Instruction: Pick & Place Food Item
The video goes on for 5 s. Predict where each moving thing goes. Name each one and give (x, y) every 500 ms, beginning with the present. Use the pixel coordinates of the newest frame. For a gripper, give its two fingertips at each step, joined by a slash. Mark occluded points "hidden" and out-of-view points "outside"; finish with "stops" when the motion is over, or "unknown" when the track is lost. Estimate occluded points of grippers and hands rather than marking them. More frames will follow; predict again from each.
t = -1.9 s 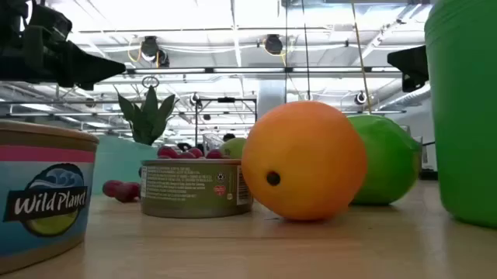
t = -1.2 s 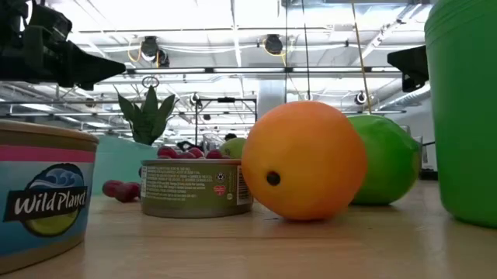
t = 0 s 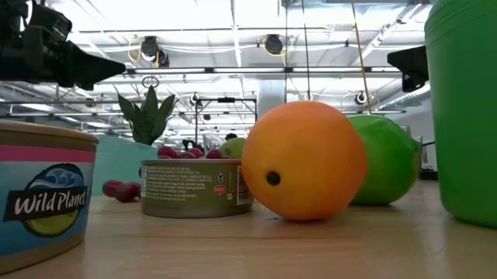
robot's right gripper: (385, 83)/(385, 83) (385, 83)/(385, 83) (385, 83)/(385, 83) (385, 83)/(385, 83) (385, 83)/(385, 83) (385, 83)/(385, 83) (386, 51)/(386, 51) (391, 37)/(391, 37) outside outside outside

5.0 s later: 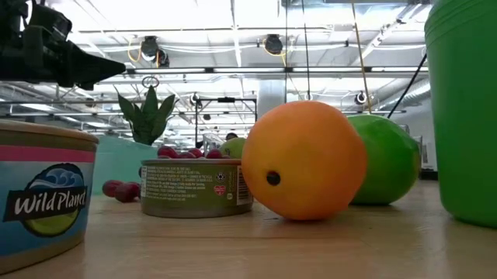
pink water bottle: hidden hidden hidden hidden hidden hidden hidden hidden (398, 11) (395, 5) (374, 0)

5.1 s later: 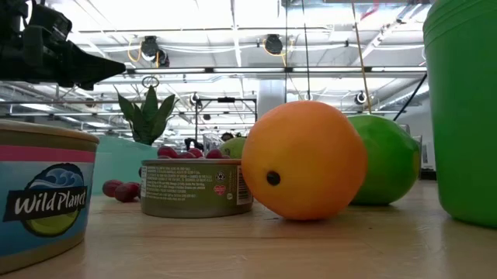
pink water bottle: (365, 0) (299, 0) (324, 34) (376, 88) (384, 109) (382, 124) (378, 129) (367, 139) stops
robot's right gripper: outside outside (338, 35)/(350, 33) (384, 79)/(396, 77) (389, 96)/(398, 99) (385, 108)/(392, 110) (379, 109)/(387, 113) (363, 109)/(374, 114) (390, 87)/(403, 94) (373, 23)/(378, 45) outside

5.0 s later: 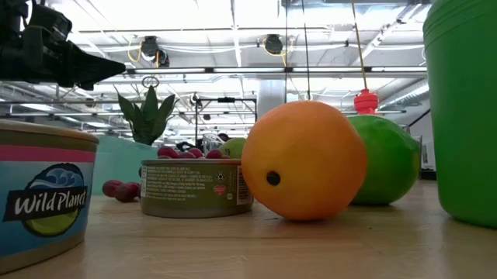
green water bottle: (474, 102) (474, 102) (474, 102) (474, 102) (474, 102) (437, 77) (391, 46) (346, 14) (355, 33) (364, 51) (377, 75)
robot's right gripper: outside outside outside outside outside/(425, 33) outside/(427, 34) outside/(428, 25) outside outside (351, 26)/(363, 22) (374, 60)/(386, 57)

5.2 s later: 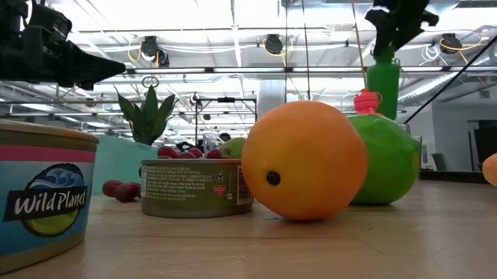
green water bottle: (383, 86) (390, 116) (396, 135) (397, 140) stops
robot's right gripper: (376, 67)/(389, 65) (380, 98)/(393, 97) (385, 114)/(398, 114) (387, 120)/(400, 120) (387, 124)/(401, 123) (380, 111)/(397, 111) (370, 62)/(381, 73) outside outside outside (453, 79)/(433, 93)

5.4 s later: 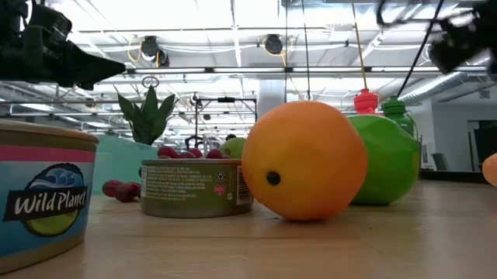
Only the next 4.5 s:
orange-brown bread roll: (494, 169) hidden hidden hidden hidden hidden (374, 18) (331, 16) (267, 22) (246, 33)
robot's right gripper: outside outside outside outside outside outside (419, 62)/(387, 94) (299, 19)/(287, 42) (250, 48)/(251, 60) (232, 56)/(241, 62)

